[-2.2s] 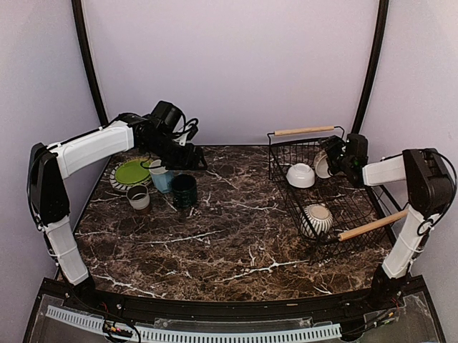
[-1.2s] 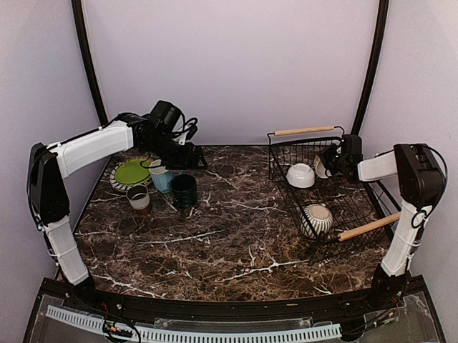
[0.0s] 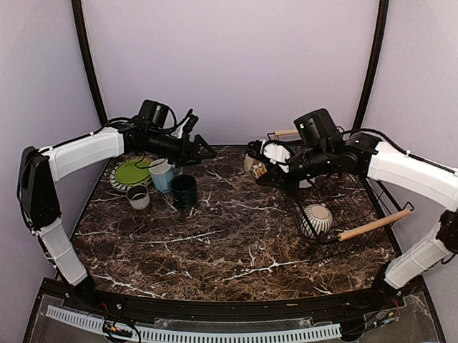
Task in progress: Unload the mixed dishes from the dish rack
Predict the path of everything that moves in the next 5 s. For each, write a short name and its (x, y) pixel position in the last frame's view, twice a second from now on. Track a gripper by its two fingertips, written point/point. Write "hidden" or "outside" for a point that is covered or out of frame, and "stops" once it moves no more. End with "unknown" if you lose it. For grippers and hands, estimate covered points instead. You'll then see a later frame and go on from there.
cream bowl with floral pattern: (256, 165) (245, 179) (230, 193) (223, 199) (221, 198) (209, 190) (165, 209) (156, 223) stops
robot's left gripper: (201, 162)/(216, 155) (210, 163)/(224, 159) (217, 176)/(228, 180) (219, 188)/(222, 190) (214, 188)/(217, 190) (193, 183)/(196, 184) (137, 211)/(139, 211) (140, 224)/(143, 224) (131, 220)/(148, 217) (128, 139)/(153, 131) (162, 138)/(186, 138)
robot's right gripper: (258, 181)/(258, 179) (250, 204)/(250, 202) (242, 212)/(241, 210) (238, 220)/(237, 219) (248, 233)/(237, 202) (256, 206)/(265, 168) (251, 166)/(278, 140) (252, 154)/(280, 139) (260, 151)/(287, 140) (282, 142)/(307, 143) (300, 148)/(319, 164)

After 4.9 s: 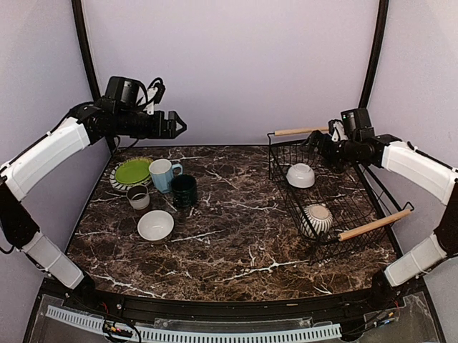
plain white bowl: (301, 176) (301, 176) (301, 176) (299, 176) (296, 176) (293, 176) (291, 177) stops
robot's left gripper: (162, 129)/(186, 128) (166, 145)/(188, 145) (168, 145)/(189, 145) stops
robot's right gripper: (299, 147)/(319, 162) (299, 159)/(314, 180) (304, 158)/(313, 181) (304, 164)/(313, 188) (300, 163)/(308, 186) (298, 164)/(306, 186) (297, 165)/(305, 183) (296, 168)/(305, 184) (297, 165)/(304, 177) (293, 163)/(303, 183) (290, 169)/(301, 190)

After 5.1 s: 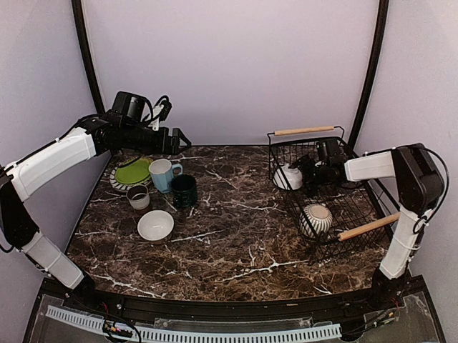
plain white bowl: (288, 177) (292, 170) (301, 161) (295, 142) (268, 138) (233, 141) (221, 138) (220, 140) (204, 159) (153, 197) (147, 220)
robot's left gripper: (169, 146)/(190, 145) (169, 146)/(190, 145) (170, 146)/(191, 146) (188, 147)/(203, 144) (208, 143)/(206, 133) (217, 143)/(209, 132) (211, 133)/(207, 129) (211, 134)/(208, 133) (218, 147)/(218, 147) (164, 196)/(165, 196) (163, 223)/(165, 224)
robot's right gripper: (290, 167)/(300, 188) (292, 171)/(299, 185) (305, 154)/(312, 168) (306, 138)/(312, 147) (276, 128)/(278, 133) (241, 136)/(241, 141) (238, 134)/(234, 139) (237, 136)/(232, 140) (257, 137)/(264, 146) (270, 148)/(286, 152) (288, 143)/(304, 144)

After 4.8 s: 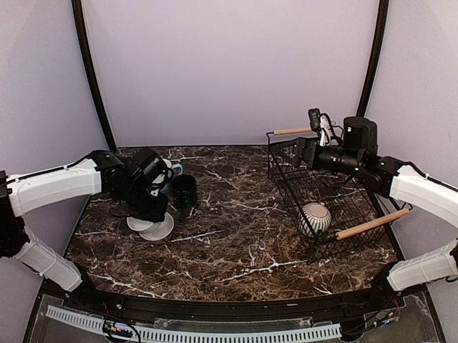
plain white bowl: (145, 218) (151, 223) stops
striped round mug: (314, 219) (314, 219) (314, 219) (314, 219) (314, 219) (311, 215) (303, 185) (299, 179) stops
robot's left gripper: (161, 218)/(163, 218) (168, 225)/(169, 225) (160, 216)/(173, 220) (182, 116)/(207, 120) (190, 151)/(213, 162) stops
robot's right gripper: (276, 149)/(292, 152) (287, 148)/(304, 149) (287, 159)/(308, 159) (310, 178)/(332, 186) (318, 215)/(336, 223) (308, 218)/(322, 226) (299, 181)/(314, 189) (295, 163)/(315, 177) (296, 171)/(306, 193) (296, 170)/(301, 194) (298, 167)/(302, 191)

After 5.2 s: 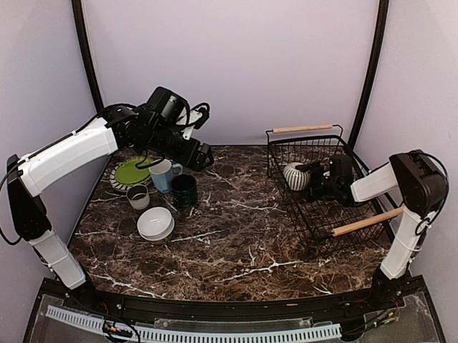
striped round mug: (297, 176) (299, 172) (301, 169) (306, 178) (321, 184) (331, 194) (324, 197) (318, 197) (319, 192) (318, 181) (272, 172)
robot's left gripper: (189, 152)/(212, 162) (189, 152)/(212, 162) (189, 152)/(212, 162) (190, 152)/(213, 163) (192, 154)/(215, 164) (193, 157)/(216, 167) (193, 157)/(216, 167) (193, 157)/(216, 167) (193, 157)/(216, 167) (193, 157)/(216, 167) (171, 144)/(196, 154)
robot's right gripper: (297, 168)/(300, 189) (299, 167)/(302, 188) (305, 157)/(312, 174) (306, 168)/(316, 183) (318, 168)/(336, 177) (321, 190)/(342, 186) (308, 192)/(334, 186) (314, 173)/(337, 175) (323, 194)/(332, 194) (333, 180)/(335, 180) (312, 134)/(313, 134)

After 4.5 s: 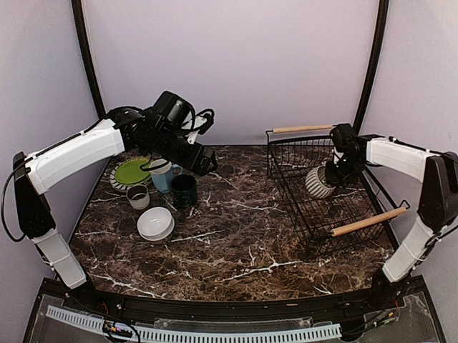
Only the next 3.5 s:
striped round mug: (321, 182) (275, 173) (229, 164) (216, 179) (208, 198) (201, 217) stops
robot's left gripper: (193, 157)/(216, 167) (175, 146)/(200, 156) (103, 120)/(132, 118) (101, 116)/(130, 112) (102, 116)/(130, 113) (102, 116)/(130, 112) (98, 111)/(127, 108) (50, 89)/(75, 74)
robot's right gripper: (333, 183)/(334, 183) (317, 135)/(318, 135) (242, 152)/(243, 151) (205, 200)/(206, 199) (209, 209)/(210, 207) (203, 205)/(210, 198) (244, 138)/(275, 124) (329, 96)/(356, 88)

